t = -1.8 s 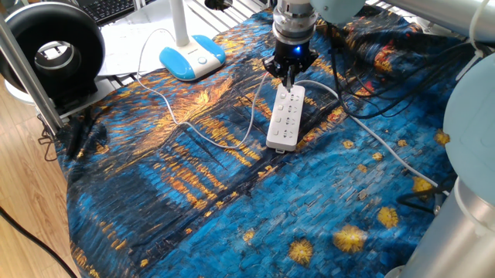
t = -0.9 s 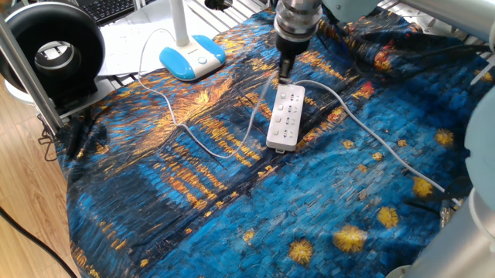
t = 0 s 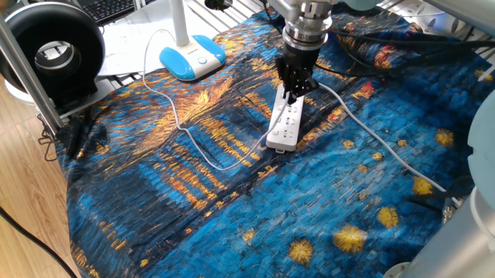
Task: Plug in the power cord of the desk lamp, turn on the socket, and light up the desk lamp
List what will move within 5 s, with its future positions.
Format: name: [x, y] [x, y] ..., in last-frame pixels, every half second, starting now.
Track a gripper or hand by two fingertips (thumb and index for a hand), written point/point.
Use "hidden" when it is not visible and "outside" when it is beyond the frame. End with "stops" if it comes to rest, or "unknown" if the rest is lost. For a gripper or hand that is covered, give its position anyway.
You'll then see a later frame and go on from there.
white lamp plug: [290, 98] [288, 96] [286, 99] [289, 105] [292, 108] [293, 110] [292, 115] [291, 120] [290, 125] stops
gripper: [290, 101]/[289, 101] [289, 98]/[288, 98] [287, 100]/[286, 100] [290, 105]/[290, 105] [293, 109]/[293, 109] [294, 111]/[293, 111] [291, 115]/[291, 115] [290, 118]/[289, 118] [293, 124]/[293, 124] [291, 128]/[290, 127] [290, 128]/[289, 128]

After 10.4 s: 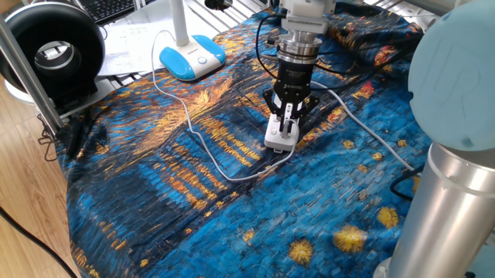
gripper: [285, 129]/[285, 129] [285, 128]/[284, 128] [284, 129]/[284, 128] [295, 125]/[277, 122] [297, 119]/[273, 114] [288, 110]/[272, 106] [272, 100]/[271, 100] [269, 101]/[269, 101] [266, 104]/[265, 103] [260, 105]/[260, 104] [251, 111]/[252, 111]

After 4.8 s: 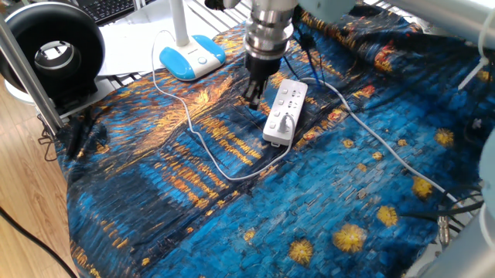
gripper: [254, 109]/[254, 108] [253, 111]/[254, 110] [255, 112]/[255, 111] [260, 109]/[260, 108] [259, 110]/[259, 110] [265, 117]/[265, 117] [266, 122]/[266, 121] [267, 125]/[268, 125] [268, 126]/[268, 125] [270, 127]/[271, 127] [272, 127]/[272, 127]

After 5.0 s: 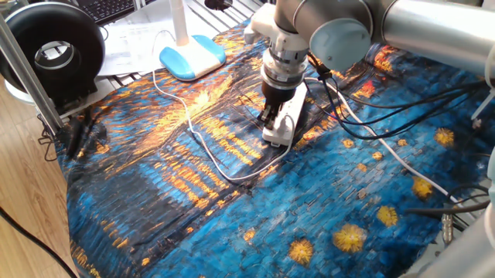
human hand with wristwatch: outside outside outside outside outside [207, 50]/[217, 53] [204, 61]/[218, 61] [206, 60]/[218, 62] [198, 33]/[209, 36] [193, 17]/[204, 21] outside
gripper: [273, 127]/[273, 126] [273, 125]/[273, 125] [272, 122]/[273, 122] [265, 108]/[265, 108] [251, 98]/[251, 98] [246, 93]/[246, 93] [243, 91]/[243, 91] [240, 92]/[240, 92] [240, 90]/[240, 90] [253, 88]/[253, 88] [263, 96]/[264, 95]

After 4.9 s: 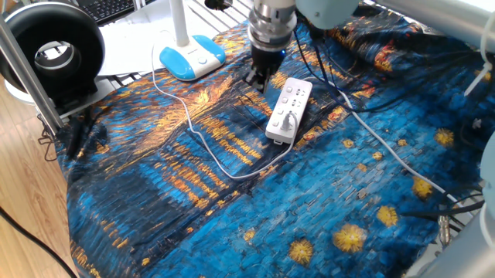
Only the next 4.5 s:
gripper: [261, 92]/[261, 91] [261, 101]/[261, 101] [264, 107]/[264, 107] [273, 116]/[273, 115] [275, 120]/[275, 120] [273, 119]/[273, 119] [276, 119]/[276, 119] [278, 121]/[278, 121] [275, 127]/[274, 126] [275, 114]/[275, 114]

